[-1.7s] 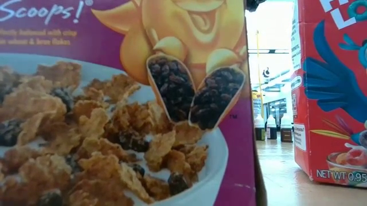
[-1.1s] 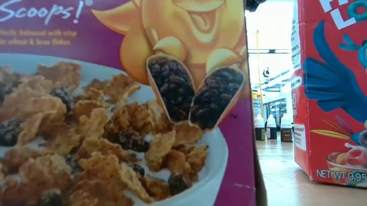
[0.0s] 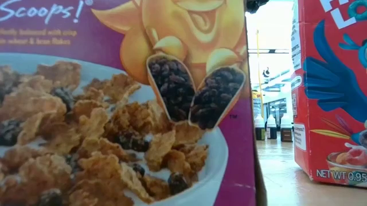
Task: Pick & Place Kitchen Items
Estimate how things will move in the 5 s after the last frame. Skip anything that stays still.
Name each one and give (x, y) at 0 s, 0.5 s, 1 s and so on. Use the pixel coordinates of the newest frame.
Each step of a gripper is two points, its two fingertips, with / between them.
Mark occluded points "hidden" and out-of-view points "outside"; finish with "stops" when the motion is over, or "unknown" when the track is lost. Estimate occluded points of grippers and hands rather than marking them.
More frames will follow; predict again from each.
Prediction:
small purple-label bottle with white cap: (271, 128) (271, 128) (271, 128) (271, 128) (271, 128) (271, 128) (271, 128) (266, 113) (257, 89) hidden hidden
black robot gripper: outside outside (213, 25)/(210, 21) (244, 53)/(243, 49) (260, 87)/(262, 84) (269, 110)/(273, 109) (269, 122)/(275, 122) (262, 114)/(269, 113) (253, 93)/(259, 92) (237, 94)/(242, 92) (219, 100)/(224, 99)

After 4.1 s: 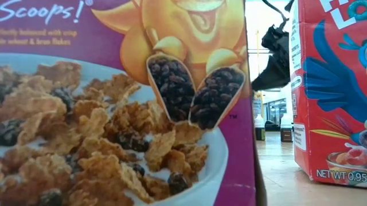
black robot gripper: (251, 89)/(257, 88) (234, 95)/(239, 94) (216, 101)/(221, 100) (202, 106)/(206, 105) (203, 104)/(210, 102) (220, 94)/(226, 92) (254, 93)/(260, 91) (274, 105)/(280, 106) (279, 112)/(284, 114) (282, 119)/(288, 121) (280, 124)/(289, 124)

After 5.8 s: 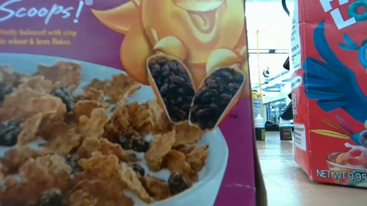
small brown-label bottle with white cap: (285, 127) (280, 90) hidden hidden hidden hidden hidden hidden hidden hidden hidden
black robot gripper: (280, 118)/(288, 120) (262, 84)/(269, 83) (230, 71)/(235, 70) (206, 89)/(210, 88) (201, 105)/(205, 104) (200, 112)/(206, 110) (204, 101)/(212, 100) (230, 80)/(236, 77) (251, 84)/(257, 83) (262, 103)/(266, 104) (264, 115)/(268, 117)

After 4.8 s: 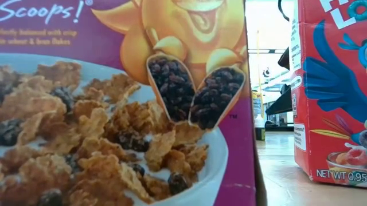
small green-label bottle with white cap: (259, 128) (259, 128) (258, 128) (257, 125) (255, 95) hidden hidden hidden hidden hidden hidden
black robot gripper: (265, 112)/(269, 114) (261, 119)/(266, 122) (254, 125)/(259, 125) (252, 125)/(258, 125) (250, 94)/(255, 94) (234, 65)/(239, 63) (207, 82)/(211, 80) (204, 106)/(208, 105) (204, 104)/(209, 102) (204, 95)/(210, 94) (204, 94)/(210, 93)

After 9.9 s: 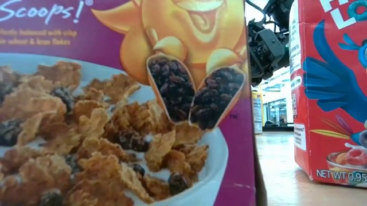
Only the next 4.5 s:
black robot gripper: (204, 96)/(210, 94) (204, 96)/(210, 94) (202, 94)/(209, 93) (201, 91)/(208, 90) (202, 92)/(209, 91) (205, 100)/(212, 99) (208, 110)/(214, 108) (210, 118)/(217, 116) (211, 122)/(218, 121) (211, 126)/(218, 125)

